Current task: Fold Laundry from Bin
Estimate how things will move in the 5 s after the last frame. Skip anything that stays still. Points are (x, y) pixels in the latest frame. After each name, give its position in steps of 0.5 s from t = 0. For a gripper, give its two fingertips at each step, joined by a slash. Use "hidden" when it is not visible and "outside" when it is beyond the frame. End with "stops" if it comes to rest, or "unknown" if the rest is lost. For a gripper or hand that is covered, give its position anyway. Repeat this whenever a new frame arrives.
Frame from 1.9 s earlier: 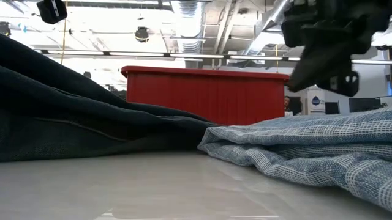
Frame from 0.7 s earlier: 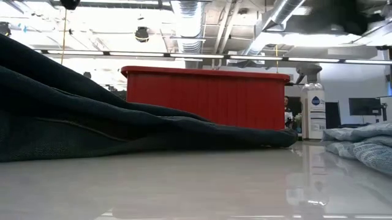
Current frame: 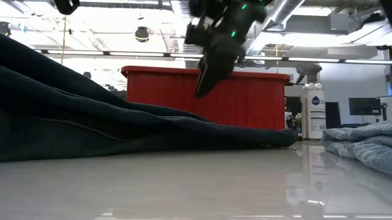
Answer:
dark blue jeans: (89, 119) (92, 112) (92, 107) (90, 109) (92, 107) (92, 107) (102, 109) (132, 114) (140, 117) stops
robot's left gripper: outside outside outside (98, 14)/outside (91, 15)/outside (92, 32)/(93, 18) (93, 32)/(94, 19) (93, 32)/(94, 19) (93, 31)/(94, 17) outside (119, 5)/outside
robot's right gripper: (195, 98)/(193, 99) (194, 116)/(194, 116) outside outside outside/(132, 5) (165, 84)/(165, 85) (150, 134)/(150, 134) (222, 139)/(222, 139) (212, 82)/(213, 82) (202, 44)/(203, 51) outside

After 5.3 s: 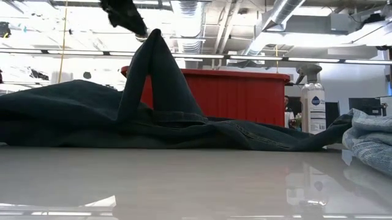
robot's left gripper: (146, 35)/(146, 30) (165, 63)/(164, 50) (165, 72)/(163, 61) (170, 60)/(166, 49) (153, 87)/(149, 77) (158, 60)/(158, 60) outside outside outside (150, 13)/(145, 1) (164, 29)/(154, 5)
robot's right gripper: outside outside outside outside outside outside outside (204, 36)/(204, 45) (193, 75)/(191, 84) (187, 56)/(187, 56) (183, 42)/(183, 43)

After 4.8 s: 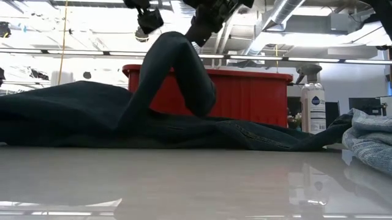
dark blue jeans: (143, 115) (143, 115) (143, 115) (143, 114) (140, 114) (129, 116) (121, 116) (125, 119) (126, 118) (126, 117) (162, 116)
robot's left gripper: (158, 26)/(150, 8) (168, 45)/(160, 23) (169, 44)/(162, 23) (179, 53)/(173, 32) (161, 43)/(160, 43) outside outside outside outside outside outside
robot's right gripper: (182, 41)/(182, 41) (183, 43)/(183, 43) (183, 43)/(183, 43) (179, 41)/(179, 41) (189, 23)/(188, 28) (217, 17)/(215, 23) (203, 28)/(201, 34) (218, 94)/(217, 97) (212, 109)/(212, 109) (202, 133)/(202, 133) (258, 138)/(259, 138)

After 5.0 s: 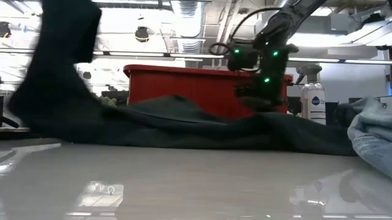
dark blue jeans: (162, 116) (168, 116) (152, 115) (154, 115) (156, 115) (157, 116) (157, 116) (147, 108) (136, 100) (126, 92) (129, 101)
light blue plaid cloth: (374, 136) (374, 136) (374, 136) (374, 136) (373, 137) (372, 138) (371, 139) (369, 141) (366, 142) stops
robot's left gripper: outside outside (63, 15)/(63, 15) (59, 37)/(59, 37) (61, 32)/(61, 32) (61, 32)/(61, 32) (62, 32)/(62, 32) (62, 32)/(62, 32) (64, 33)/(64, 32) (69, 33)/(69, 33) (68, 34)/(68, 34)
robot's right gripper: (258, 138)/(259, 138) (251, 100)/(251, 100) (196, 85)/(197, 86) (212, 149)/(212, 149) (251, 132)/(252, 132) (319, 71)/(318, 75) (316, 112)/(321, 105) (322, 114)/(322, 114) (252, 48)/(252, 48) outside (172, 3)/(172, 26)

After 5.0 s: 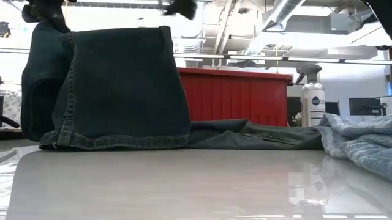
robot's right gripper: outside/(158, 18) (231, 63)/(234, 77) (226, 123)/(231, 123) (225, 129)/(231, 128) (217, 132)/(224, 134) (221, 137)/(228, 138) (225, 139)/(226, 139) (210, 107)/(210, 107) (217, 127)/(228, 131) (209, 146)/(220, 148) (225, 129)/(226, 129)

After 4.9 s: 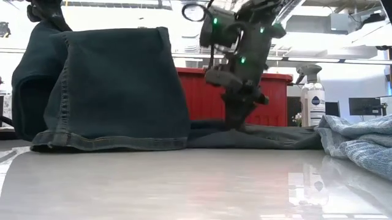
dark blue jeans: (126, 101) (132, 98) (149, 94) (165, 90) (147, 120) (147, 122) (147, 122) (156, 122) (165, 127) (174, 132) (178, 134)
light blue plaid cloth: (364, 143) (365, 141) (365, 140) (365, 139) (366, 139) (366, 139) (366, 139) (370, 139) stops
robot's left gripper: (69, 33)/(69, 33) (70, 33)/(70, 33) outside outside (88, 16)/(82, 6) outside (186, 72)/(183, 62) (191, 109)/(189, 100) (200, 109)/(198, 100) (218, 90)/(214, 77) (219, 149)/(218, 140)
robot's right gripper: (225, 136)/(225, 136) (241, 107)/(241, 107) (259, 133)/(259, 133) (248, 130)/(248, 130) (251, 134)/(251, 134) (246, 132)/(246, 132) (243, 127)/(243, 126) (255, 101)/(255, 101) (253, 71)/(253, 71) (268, 100)/(268, 100) (279, 89)/(278, 89)

